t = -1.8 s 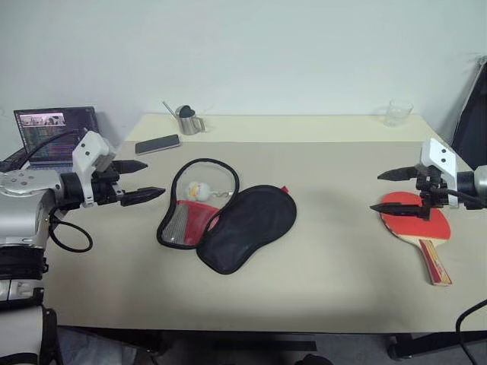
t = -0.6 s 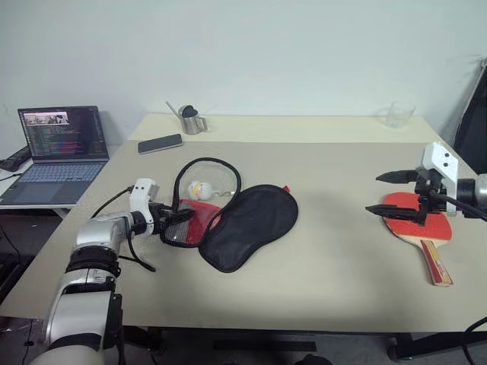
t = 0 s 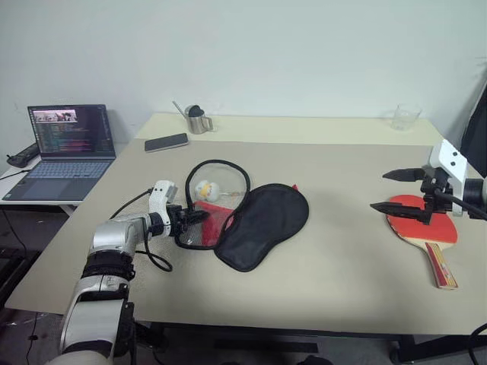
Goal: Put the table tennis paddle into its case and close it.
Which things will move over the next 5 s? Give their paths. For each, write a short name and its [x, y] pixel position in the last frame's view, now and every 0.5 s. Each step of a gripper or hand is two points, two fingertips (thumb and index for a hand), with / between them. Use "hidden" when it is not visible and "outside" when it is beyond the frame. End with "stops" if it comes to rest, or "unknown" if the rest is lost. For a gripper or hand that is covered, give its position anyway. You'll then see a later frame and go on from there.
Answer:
red table tennis paddle: [424, 232] [424, 232] [425, 232] [427, 233] [427, 233] [427, 233] [425, 233] [425, 233] [419, 231] [414, 226] [392, 186]
red and black paddle case: [240, 216] [249, 205] [261, 197] [272, 189] [272, 189] [271, 189] [269, 192] [269, 192] [265, 192] [261, 192] [258, 192]
white plush keychain zipper pull: [208, 191] [212, 189] [226, 185] [241, 182] [243, 182] [245, 182] [243, 182] [244, 182] [240, 183] [236, 183] [232, 183]
left gripper: [205, 216]/[209, 214] [208, 207]/[213, 205] [224, 201]/[228, 199] [240, 196]/[243, 193] [240, 198]/[244, 195] [238, 195]/[247, 196] [218, 198]/[238, 208] [233, 191]/[246, 212] [243, 188]/[253, 213] [246, 186]/[256, 211] [240, 182]/[252, 207]
right gripper: [382, 176]/[370, 205] [382, 173]/[369, 202] [381, 176]/[368, 205] [380, 180]/[367, 209] [380, 180]/[367, 209] [380, 181]/[368, 210] [391, 179]/[374, 206] [427, 226]/[404, 238] [435, 245]/[408, 248] [426, 243]/[407, 245] [403, 207]/[390, 208]

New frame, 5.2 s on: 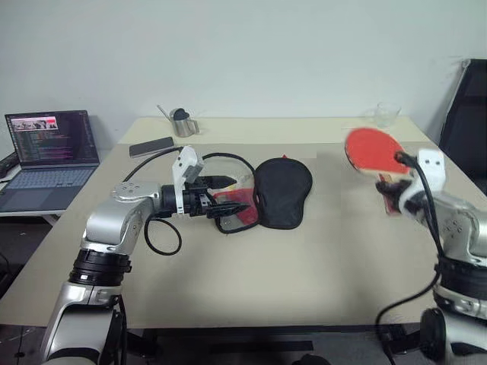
red table tennis paddle: [377, 161] [289, 144] [286, 164] [279, 170] [272, 176] [273, 172] [274, 168] [273, 177] [273, 177] [273, 182] [280, 182]
red and black paddle case: [256, 192] [255, 191] [247, 191] [247, 191] [247, 191] [246, 191] [244, 191] [244, 191] [244, 191] [244, 191] [250, 191]
left gripper: [237, 181]/[250, 205] [194, 192]/[211, 212] [194, 199]/[212, 221] [192, 201]/[211, 222] [190, 203]/[209, 224] [190, 202]/[210, 223] [190, 201]/[210, 221] [191, 199]/[211, 220] [191, 199]/[211, 220] [192, 199]/[212, 220] [185, 195]/[204, 212]
right gripper: [390, 183]/[377, 185] [298, 164]/[287, 165] [293, 179]/[282, 179] [287, 183]/[275, 184] [281, 188]/[269, 189] [281, 186]/[269, 187] [281, 184]/[269, 185] [279, 191]/[268, 192] [279, 191]/[268, 192] [283, 191]/[260, 192] [311, 187]/[293, 193]

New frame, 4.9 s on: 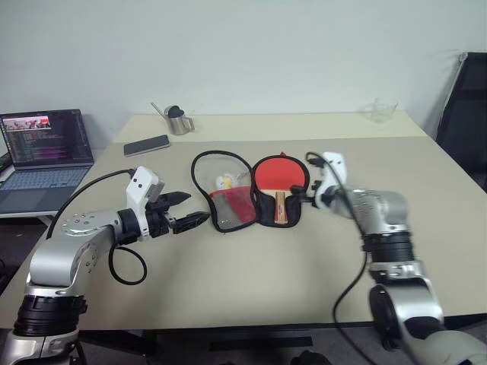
red table tennis paddle: [281, 182] [276, 182] [282, 182] [284, 182] [288, 182] [281, 182] [280, 182] [276, 183] [270, 183] [267, 183] [270, 190]
red and black paddle case: [251, 191] [247, 191] [253, 191] [262, 189] [289, 186] [281, 189] [281, 189] [276, 189] [270, 189] [267, 189] [270, 194]
left gripper: [192, 195]/[211, 214] [156, 195]/[179, 206] [181, 205]/[188, 206] [224, 193]/[231, 194] [279, 162]/[286, 164] [241, 173]/[251, 176] [188, 203]/[204, 221] [180, 207]/[199, 228] [177, 210]/[197, 231] [176, 209]/[197, 229] [181, 209]/[202, 230]
right gripper: [310, 186]/[291, 189] [313, 189]/[304, 211] [307, 186]/[303, 213] [308, 183]/[302, 209] [321, 173]/[310, 195] [330, 172]/[312, 177] [307, 210]/[297, 202] [294, 217]/[283, 204] [279, 218]/[267, 205] [273, 217]/[266, 211] [277, 225]/[273, 220]

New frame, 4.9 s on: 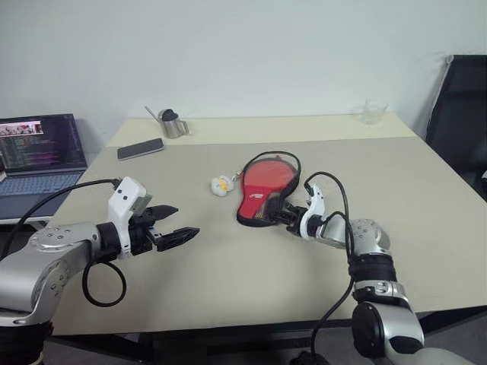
red table tennis paddle: [268, 184] [277, 212] [280, 236] [283, 244] [284, 249] stops
red and black paddle case: [269, 188] [278, 217] [281, 244] [284, 253] [285, 259] stops
white plush keychain zipper pull: [223, 185] [229, 184] [249, 187] [247, 191] [245, 195] [245, 195] [245, 195] [246, 195] [244, 195] [246, 194] [247, 185]
left gripper: [179, 209]/[200, 230] [189, 210]/[208, 230] [199, 208]/[215, 230] [198, 208]/[214, 230] [198, 208]/[214, 230] [199, 208]/[215, 230] [198, 206]/[214, 226] [204, 187]/[222, 204] [229, 185]/[243, 192] [244, 192]/[256, 198] [245, 186]/[253, 191]
right gripper: [273, 217]/[269, 213] [292, 253]/[288, 249] [304, 285]/[301, 283] [310, 295]/[306, 294] [313, 301]/[309, 301] [313, 301]/[306, 306] [328, 290]/[319, 304] [313, 222]/[298, 242] [286, 201]/[265, 217] [278, 215]/[257, 228] [277, 218]/[256, 232]

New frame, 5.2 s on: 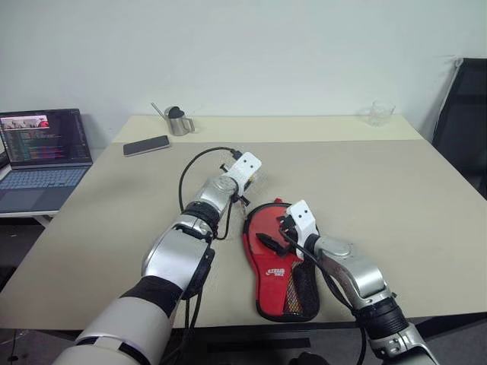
white plush keychain zipper pull: [246, 180] hidden [283, 173] [297, 182] [305, 192] [291, 189] [282, 186] [279, 186] [276, 186] [273, 187] [271, 190]
white handheld controller: hidden [41, 141] [89, 151] [97, 178] [99, 201] [43, 202] hidden hidden hidden hidden [17, 197]
left gripper: [244, 182]/[250, 185] [261, 176]/[265, 180] [281, 176]/[285, 180] [293, 182]/[297, 185] [299, 187]/[304, 189] [289, 189]/[304, 188] [289, 195]/[310, 205] [287, 206]/[298, 226] [278, 218]/[298, 231] [266, 225]/[285, 237] [256, 228]/[275, 240]
right gripper: [277, 220]/[256, 233] [278, 227]/[256, 244] [279, 238]/[256, 256] [277, 241]/[256, 259] [276, 244]/[255, 262] [277, 242]/[255, 259] [307, 221]/[294, 248] [328, 150]/[308, 165] [301, 157]/[278, 162] [281, 188]/[263, 191] [273, 195]/[263, 198]
human hand: outside [43, 157]/[44, 119] [91, 173]/[97, 132] [95, 201]/[118, 163] [93, 224]/[126, 183] [27, 221]/[86, 186] outside outside outside [2, 194]/[26, 198] [5, 198]/[44, 202]

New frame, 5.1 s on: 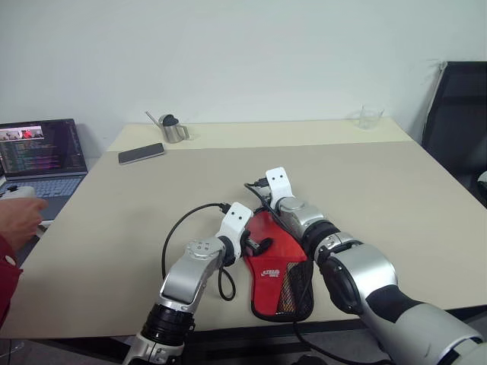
red table tennis paddle: [276, 255] [277, 255] [280, 255] [283, 255] [285, 255] [288, 256] [290, 256] [291, 257] stops
red and black paddle case: [278, 262] [279, 262] [281, 262] [284, 262] [285, 263] [289, 263] [290, 264] [291, 264] stops
white plush keychain zipper pull: [271, 191] [272, 191] [276, 187] [281, 183] [298, 190] [321, 206] [337, 218] [339, 220] [340, 223] [342, 230] [344, 232]
white handheld controller: [17, 197] [23, 192] [11, 199] [4, 214] [2, 267] [2, 306] hidden hidden [3, 282] [2, 319] [2, 325]
left gripper: [253, 228]/[272, 240] [256, 230]/[275, 242] [270, 226]/[289, 238] [285, 222]/[305, 234] [289, 222]/[308, 234] [291, 224]/[310, 237] [292, 226]/[312, 239] [293, 226]/[312, 239] stops
right gripper: [272, 197]/[263, 199] [272, 197]/[266, 198] [278, 194]/[273, 196] [285, 191]/[280, 193] [307, 201]/[302, 203] [332, 219]/[328, 222] [346, 225]/[338, 229] [348, 206]/[331, 211] [350, 195]/[326, 201] [347, 217]/[330, 221] [339, 229]/[333, 232]
human hand: [6, 199]/[47, 203] [11, 195]/[52, 199] [3, 207]/[38, 212] [1, 227]/[30, 232] [1, 283]/[25, 288] [2, 325]/[23, 332] outside outside [7, 303]/[19, 292] [2, 345]/[12, 336] [1, 357]/[6, 353]

